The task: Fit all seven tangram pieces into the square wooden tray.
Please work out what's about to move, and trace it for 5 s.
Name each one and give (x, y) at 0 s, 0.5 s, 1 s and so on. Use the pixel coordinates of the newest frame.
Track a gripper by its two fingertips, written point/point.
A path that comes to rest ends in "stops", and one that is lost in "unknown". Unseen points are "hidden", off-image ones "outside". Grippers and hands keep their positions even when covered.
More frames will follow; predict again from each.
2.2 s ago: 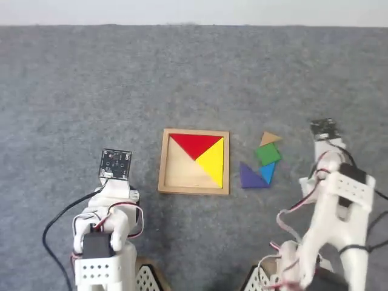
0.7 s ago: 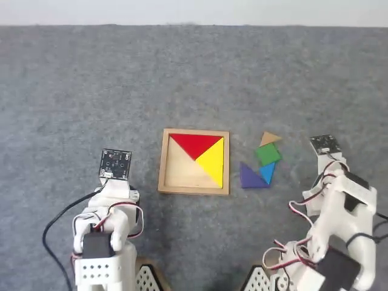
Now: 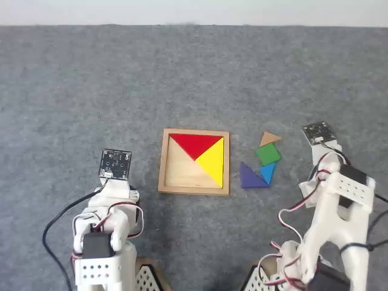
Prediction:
right gripper: (313, 195)/(329, 190) (315, 195)/(330, 190) (317, 194)/(332, 190) (317, 191)/(332, 187) (321, 192)/(336, 187) (324, 192)/(339, 187) (326, 191)/(341, 186) (328, 191)/(343, 185) (330, 190)/(345, 185) (327, 196)/(341, 190) (328, 204)/(343, 197)

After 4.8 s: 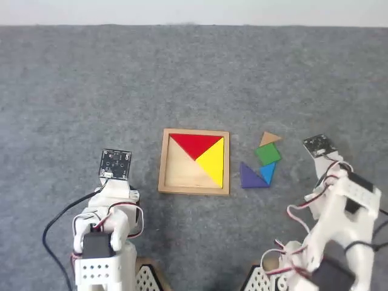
right gripper: (321, 206)/(336, 199) (338, 200)/(353, 194) (344, 191)/(359, 186) (358, 189)/(372, 183) (361, 187)/(375, 181) (355, 187)/(369, 184) (329, 185)/(345, 182) (318, 191)/(333, 187) (328, 194)/(344, 189) (338, 193)/(353, 190) (333, 188)/(348, 184)

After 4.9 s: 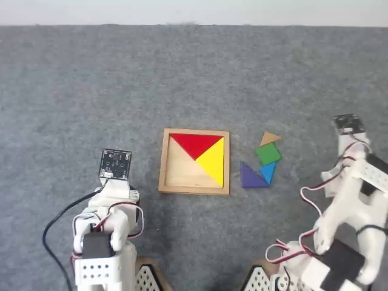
orange parallelogram piece: hidden hidden hidden hidden hidden hidden hidden hidden (207, 153) (202, 155) (194, 159)
right gripper: (335, 188)/(350, 184) (322, 189)/(337, 184) (300, 202)/(314, 194) (304, 198)/(319, 191) (313, 191)/(328, 186) (315, 191)/(329, 186) (317, 190)/(330, 186) (289, 178)/(301, 173) (229, 162)/(241, 156) (197, 158)/(208, 152) (189, 161)/(200, 155)

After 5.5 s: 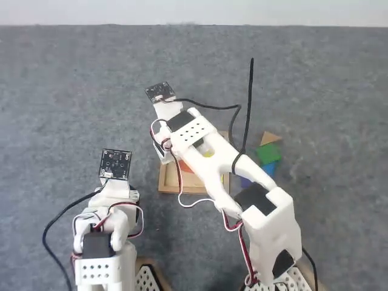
orange parallelogram piece: (185, 162) (183, 161) (181, 161) (180, 159) (179, 155) (178, 152) (178, 154) (176, 152) (175, 152) stops
right gripper: (180, 164)/(191, 158) (195, 169)/(204, 162) (202, 181)/(208, 176) (197, 184)/(203, 179) (194, 180)/(199, 175) (190, 175)/(195, 170) (195, 178)/(200, 173) (187, 171)/(192, 166) (183, 166)/(188, 162) stops

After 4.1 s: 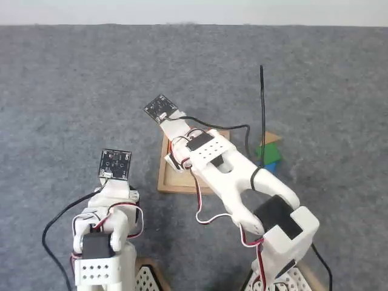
right gripper: (182, 165)/(187, 161) (182, 165)/(187, 160) (182, 165)/(186, 160) (189, 167)/(194, 162) (230, 173)/(236, 170) (269, 166)/(276, 164) (266, 145)/(277, 145) (264, 135)/(279, 138) (264, 134)/(279, 138) stops

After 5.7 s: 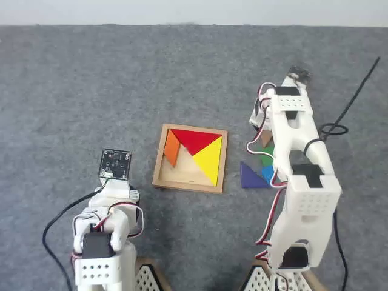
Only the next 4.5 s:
small tan triangle: (267, 136) hidden hidden hidden hidden (186, 164) (186, 164) (186, 164) (182, 160) (179, 158)
right gripper: (263, 132)/(273, 138) (235, 145)/(243, 145) (208, 159)/(212, 152) (188, 168)/(190, 156) (196, 160)/(200, 149) (203, 153)/(210, 141) (212, 179)/(217, 172) (206, 183)/(211, 178) (199, 177)/(203, 172) (195, 172)/(199, 167)

